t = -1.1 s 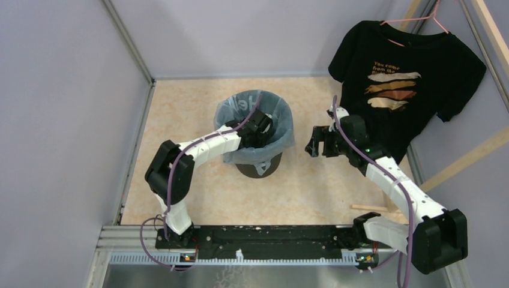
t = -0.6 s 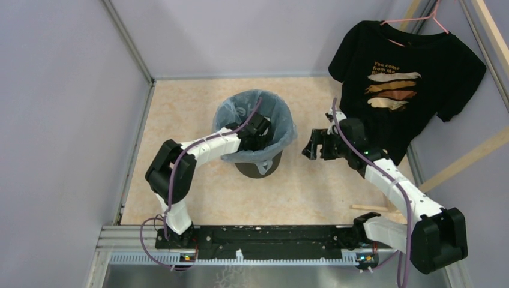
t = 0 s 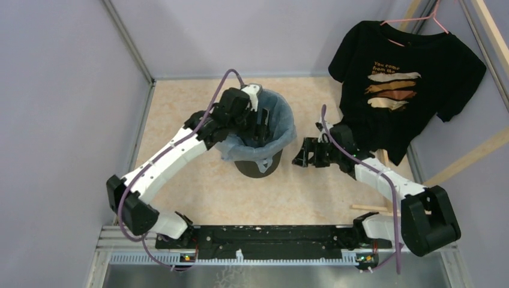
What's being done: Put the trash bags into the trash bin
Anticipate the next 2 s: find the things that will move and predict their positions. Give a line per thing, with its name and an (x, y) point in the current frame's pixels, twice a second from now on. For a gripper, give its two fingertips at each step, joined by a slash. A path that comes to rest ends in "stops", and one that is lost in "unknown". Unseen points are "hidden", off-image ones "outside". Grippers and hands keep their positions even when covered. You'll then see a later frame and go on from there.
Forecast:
black trash bin lined with blue bag: (254, 132) (249, 127) (197, 91) (183, 79) (180, 76)
robot's left gripper: (251, 129)/(270, 134) (214, 122)/(233, 134) (190, 135)/(210, 145) (184, 138)/(205, 147) (181, 139)/(203, 145)
robot's right gripper: (293, 162)/(307, 161) (267, 159)/(280, 160) (213, 121)/(226, 121) (193, 120)/(206, 120) (240, 145)/(258, 137)

